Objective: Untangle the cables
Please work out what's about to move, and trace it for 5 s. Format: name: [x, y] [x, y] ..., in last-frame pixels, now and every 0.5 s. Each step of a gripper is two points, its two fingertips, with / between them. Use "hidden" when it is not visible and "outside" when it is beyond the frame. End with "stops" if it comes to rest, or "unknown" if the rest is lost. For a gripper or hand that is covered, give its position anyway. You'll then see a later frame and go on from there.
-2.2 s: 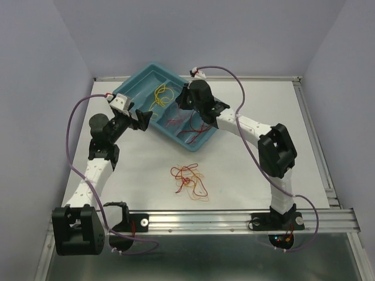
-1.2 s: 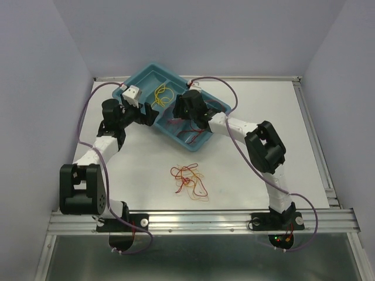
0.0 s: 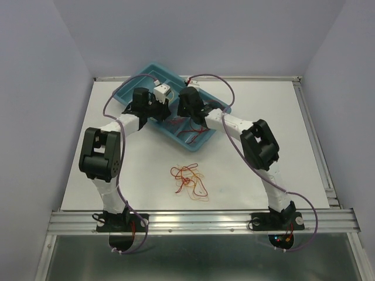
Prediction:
thin pink cable: [176, 118] [176, 118] [176, 118] [177, 118] [179, 118] [181, 118] [183, 118] stops
thin yellow cable: [190, 181] [190, 181] [190, 181] [190, 181] [190, 181] [190, 181] [190, 181] [190, 181] [190, 181] [189, 166] [187, 147]
thin yellow cable: [192, 183] [192, 183] [192, 183] [192, 183] [192, 183] [192, 183] [192, 183] [192, 183] [192, 183] [189, 170] [185, 154]
thin red cable: [188, 179] [188, 179] [188, 179] [188, 179] [188, 179] [188, 179] [188, 179] [188, 179] [189, 180] [187, 169] [184, 156]
robot's left gripper: [169, 112]/[171, 113] [181, 113]/[181, 113] [180, 115]/[183, 116] [172, 98]/[182, 104] [166, 109]/[177, 116] [163, 109]/[175, 117] [173, 122]/[182, 133] [186, 155]/[186, 171] [185, 172]/[185, 173] [187, 155]/[187, 155] [182, 123]/[182, 123]
robot's right gripper: [180, 108]/[180, 108] [194, 88]/[194, 88] [214, 104]/[216, 105] [204, 116]/[219, 119] [206, 126]/[221, 132] [211, 130]/[217, 133] [216, 126]/[231, 134] [224, 116]/[242, 125] [229, 116]/[246, 126] [211, 127]/[227, 126] [196, 149]/[202, 136]

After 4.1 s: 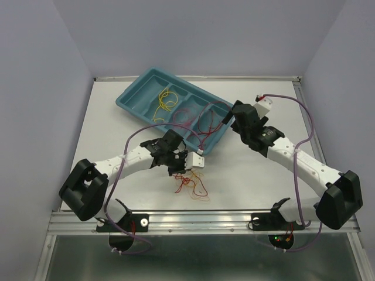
thin yellow cable: [190, 181] [189, 163] [187, 145] [185, 126] [158, 126] [134, 128] [139, 128] [175, 112] [166, 105] [159, 102] [151, 94]
thin yellow cable: [192, 183] [188, 168] [185, 152] [182, 137] [144, 157] [112, 191] stops
thin red cable: [189, 180] [186, 167] [184, 155] [182, 142] [143, 165] [110, 193] [114, 189] [115, 190] stops
robot's left gripper: [185, 172]/[185, 172] [187, 152]/[187, 152] [181, 119]/[181, 119] [185, 103]/[185, 103] [104, 72]/[104, 72] [102, 75]/[102, 75] [122, 76]/[122, 76] [145, 63]/[145, 63] [130, 36]/[130, 36] [140, 48]/[140, 48] [129, 35]/[129, 35]
robot's right gripper: [229, 116]/[246, 125] [208, 128]/[223, 126] [194, 152]/[199, 138] [180, 167]/[181, 162] [178, 153]/[178, 153] [178, 158]/[183, 145] [179, 157]/[186, 142] [191, 146]/[203, 133] [195, 142]/[209, 130] stops

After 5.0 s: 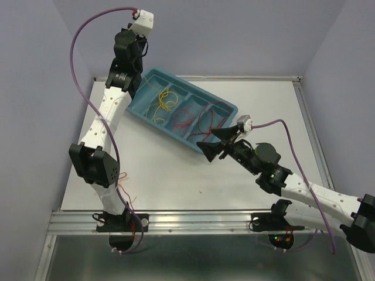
thin yellow cable: [151, 94] [154, 88] [157, 82] [159, 76] [167, 88] [169, 94] [169, 95] [170, 96] [174, 98] stops
robot's left gripper: [129, 35]/[129, 35] [126, 22]/[126, 22] [129, 23]/[129, 23] [137, 36]/[137, 36] [145, 70]/[145, 70] [150, 82]/[150, 82] [134, 83]/[134, 83] [136, 91]/[136, 91] [151, 96]/[151, 96] [159, 90]/[159, 90] [163, 105]/[163, 105]

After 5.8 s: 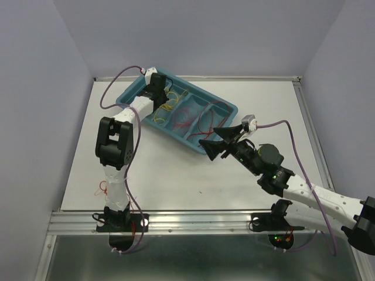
thin yellow cable: [114, 190] [114, 190] [114, 190] [114, 190] [114, 190] [114, 190] [114, 188] [131, 175] [162, 148] [174, 131] [180, 127]
thin red cable: [117, 191] [117, 191] [117, 191] [117, 191] [117, 191] [117, 191] [117, 190] [130, 181] [159, 160] [178, 156] [186, 165]
robot's left gripper: [160, 100]/[160, 100] [160, 95]/[166, 94] [154, 95]/[162, 96] [115, 125]/[132, 138] [114, 158]/[124, 176] [121, 167]/[127, 180] [122, 173]/[122, 173] [141, 151]/[141, 151] [172, 118]/[172, 118] [176, 102]/[176, 102] [184, 102]/[184, 102]
robot's right gripper: [199, 139]/[213, 128] [199, 139]/[213, 128] [199, 139]/[213, 128] [198, 140]/[211, 129] [198, 140]/[212, 129] [198, 141]/[211, 129] [199, 140]/[212, 129] [199, 140]/[212, 129] [206, 138]/[220, 128] [191, 150]/[204, 139] [181, 162]/[191, 147]

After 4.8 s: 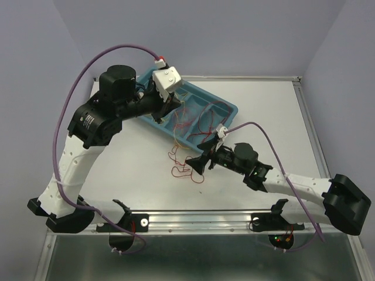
thin yellow cable: [179, 130] [181, 122] [107, 76] [41, 65] [89, 71] [148, 76] [150, 75] [147, 76] [148, 76] [163, 86] [168, 97]
thin red cable: [185, 166] [188, 163] [173, 144] [176, 168] [182, 174] [189, 171] [193, 170] stops
robot's left gripper: [181, 104]/[181, 104] [179, 89]/[179, 89] [80, 28]/[80, 28] outside [96, 37]/[96, 37] [130, 46]/[130, 46] [139, 60]/[139, 60] [137, 50]/[137, 50] [136, 51]/[136, 51] [150, 72]/[150, 72] [158, 95]/[158, 95]
robot's right gripper: [185, 161]/[195, 147] [177, 163]/[187, 149] [176, 160]/[179, 156] [177, 159]/[177, 159] [179, 149]/[179, 149] stops

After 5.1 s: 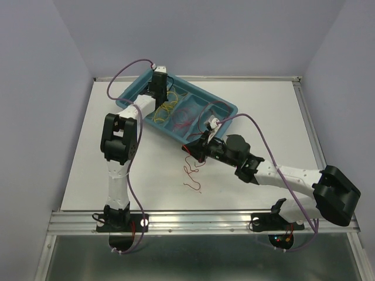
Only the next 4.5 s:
thin red cable: [192, 171] [193, 170] [195, 167] [191, 143] [196, 132] [207, 124] [207, 128] [206, 131] stops
robot's left gripper: [159, 97]/[159, 97] [161, 107]/[162, 107] [158, 99]/[166, 100] [149, 96]/[167, 100] [142, 92]/[161, 97] [140, 91]/[160, 95] [141, 93]/[161, 97] stops
robot's right gripper: [182, 147]/[182, 147] [183, 144]/[183, 144] [186, 144]/[186, 144] [184, 112]/[184, 112] [192, 100]/[192, 100] [201, 100]/[201, 100] [203, 119]/[203, 119] [206, 122]/[209, 122] [202, 114]/[215, 113] [201, 109]/[214, 108]

